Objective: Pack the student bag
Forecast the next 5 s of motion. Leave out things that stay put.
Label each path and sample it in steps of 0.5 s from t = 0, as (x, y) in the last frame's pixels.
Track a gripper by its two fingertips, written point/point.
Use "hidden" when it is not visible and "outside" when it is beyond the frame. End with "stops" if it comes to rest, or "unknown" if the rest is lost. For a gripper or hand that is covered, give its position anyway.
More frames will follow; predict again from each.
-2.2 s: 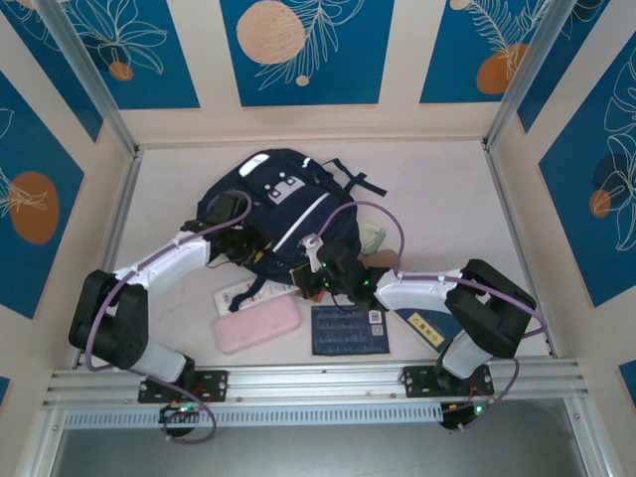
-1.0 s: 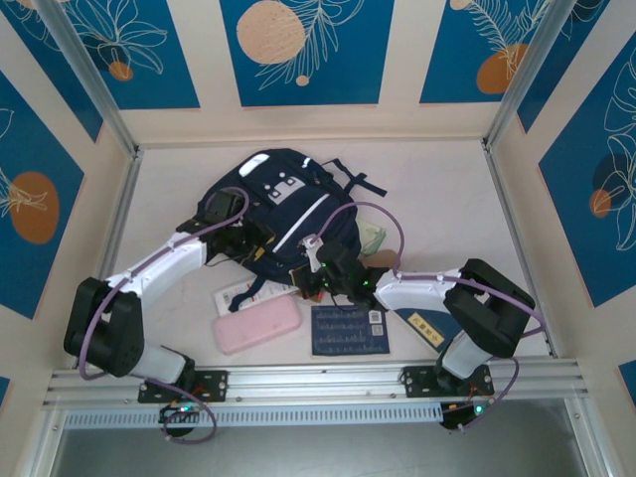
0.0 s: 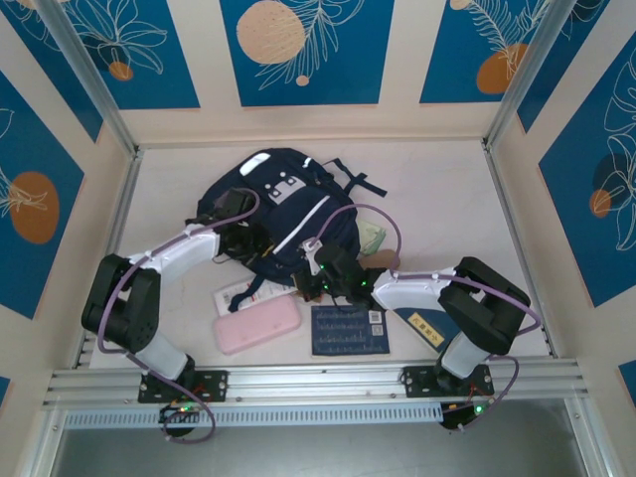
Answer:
small green notebook: (358, 236) (358, 236) (358, 236) hidden hidden (370, 241) stops
robot's left gripper: (269, 248)/(269, 248) (263, 238)/(263, 238) (252, 223)/(252, 223) (246, 198)/(246, 198) (252, 181)/(254, 180) (226, 221)/(245, 210) (233, 276)/(245, 258) (246, 270)/(256, 253) (255, 260)/(255, 260) (250, 233)/(250, 233) (243, 208)/(243, 208)
robot's right gripper: (297, 276)/(297, 276) (306, 273)/(306, 273) (322, 259)/(323, 259) (341, 235)/(342, 235) (307, 257)/(308, 257) (275, 276)/(276, 275) (274, 274)/(274, 273) (273, 275)/(273, 274) (274, 273)/(275, 273) (283, 262)/(283, 261) (312, 246)/(312, 245)

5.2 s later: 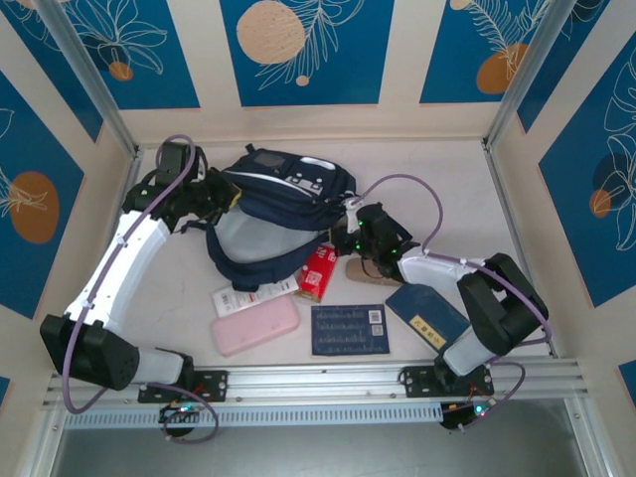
navy backpack: (275, 214) (270, 217) (267, 220) (267, 222) (268, 219) (273, 216) (279, 213) (274, 204) (253, 189) (233, 188) (207, 189)
robot's left gripper: (236, 195)/(236, 195) (234, 181)/(234, 181) (241, 194)/(241, 194) (246, 193)/(246, 193) (248, 193)/(248, 193) (250, 188)/(266, 179) (270, 204)/(298, 230) (289, 207)/(289, 207) (232, 153)/(232, 153) (190, 133)/(191, 133) (156, 137)/(157, 137)
robot's right gripper: (332, 231)/(333, 231) (327, 195)/(336, 195) (322, 205)/(337, 205) (303, 207)/(316, 231) (295, 198)/(299, 209) (317, 193)/(318, 194) (324, 192)/(324, 193) (325, 192)/(327, 197) (329, 171)/(351, 183) (334, 209)/(358, 210) (335, 232)/(354, 231)

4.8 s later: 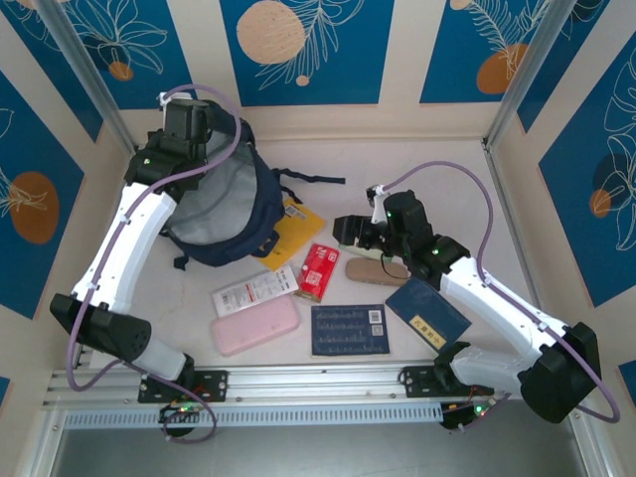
navy backpack: (221, 187) (202, 190) stops
yellow book: (283, 233) (283, 233) (283, 233) (283, 233) (283, 233) (283, 233) (283, 234) (283, 234) (297, 221) (311, 208) (309, 204)
robot's left gripper: (167, 136)/(168, 136) (166, 129)/(167, 129) (203, 138)/(218, 137) (208, 171)/(234, 162) (242, 250)/(255, 243) (244, 262)/(256, 255) (248, 257)/(260, 251) (249, 256)/(260, 251) (248, 256)/(261, 250) (242, 236)/(264, 228) (249, 205)/(270, 213)
robot's right gripper: (335, 224)/(357, 224) (331, 237)/(349, 238) (329, 240)/(350, 240) (318, 207)/(341, 211) (310, 204)/(331, 209) (302, 214)/(320, 219) (305, 215)/(317, 219) (304, 213)/(313, 217) (314, 217)/(316, 218) (324, 187)/(326, 187) (321, 193)/(322, 191)

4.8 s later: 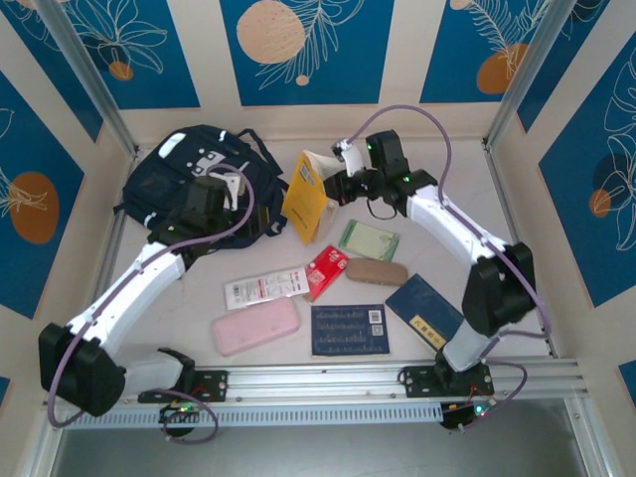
yellow book: (312, 197) (306, 216) (307, 232) (307, 227) (283, 201) (272, 193) (270, 193) (273, 197) (292, 199) (315, 208) (318, 218)
robot's left gripper: (240, 213)/(263, 214) (268, 202)/(286, 217) (294, 222)/(300, 233) (296, 231)/(297, 234) (273, 195)/(276, 195) (259, 193)/(260, 189) (259, 191)/(260, 188) (255, 203)/(256, 200) (251, 212)/(258, 194) (257, 228)/(270, 212) (268, 224)/(276, 212)
robot's right gripper: (321, 186)/(322, 185) (332, 208)/(332, 207) (340, 219)/(340, 217) (338, 214)/(352, 182) (355, 190)/(371, 183) (319, 203)/(327, 225) (303, 203)/(305, 228) (313, 196)/(312, 205) (336, 190)/(336, 192) (351, 199)/(351, 201) (355, 203)/(354, 206)

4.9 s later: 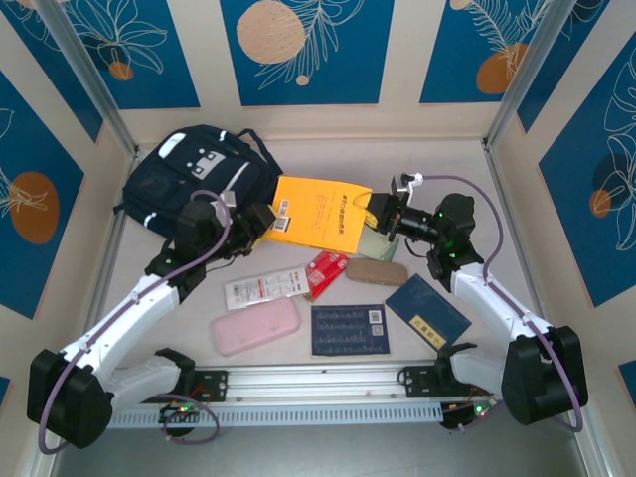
yellow book: (317, 215) (321, 229) (309, 262) (293, 291) (293, 295) (294, 287) (300, 258) (305, 230) (306, 226) stops
robot's left gripper: (265, 230)/(276, 214) (270, 216)/(270, 216) (267, 213)/(267, 213) (251, 240)/(259, 233) (251, 288)/(268, 283) (254, 289)/(267, 286) (245, 280)/(267, 276) (244, 281)/(262, 252) (255, 258)/(260, 235) (249, 254)/(253, 227) (264, 239)/(267, 228)
robot's right gripper: (355, 202)/(354, 204) (356, 206)/(355, 208) (345, 211)/(345, 217) (339, 237)/(350, 246) (329, 274)/(347, 285) (319, 275)/(331, 286) (324, 269)/(325, 272) (334, 228)/(335, 232) (333, 220)/(334, 224) (336, 224)/(336, 228) (332, 227)/(332, 231)

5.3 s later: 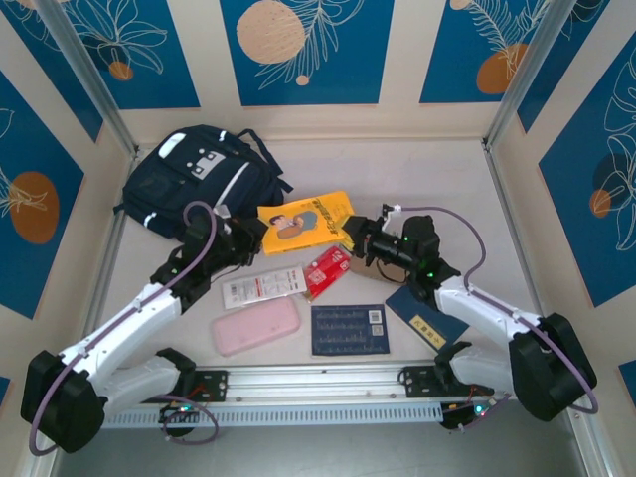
navy backpack: (204, 186) (204, 186) (204, 186) (204, 186) (204, 186) (204, 186) (204, 186) (206, 186) (223, 193) (262, 210) (273, 217)
yellow book: (306, 223) (310, 226) (314, 236) (317, 241) (331, 243) (345, 246) (355, 248) (353, 246) (360, 241) (381, 229) (389, 239)
robot's left gripper: (268, 227)/(269, 226) (268, 225)/(268, 223) (273, 230)/(274, 229) (276, 232)/(277, 231) (256, 197)/(282, 190) (254, 181)/(279, 187) (250, 196)/(264, 200) (258, 198)/(258, 198) (265, 171)/(265, 171) (307, 202)/(307, 202) (327, 222)/(328, 221)
robot's right gripper: (336, 224)/(336, 229) (344, 216)/(343, 229) (339, 228)/(339, 232) (342, 233)/(342, 238) (368, 238)/(370, 241) (375, 243)/(377, 246) (374, 242)/(377, 244) (373, 241)/(376, 243) (369, 233)/(371, 236) (397, 225)/(401, 227) (407, 236)/(411, 238)

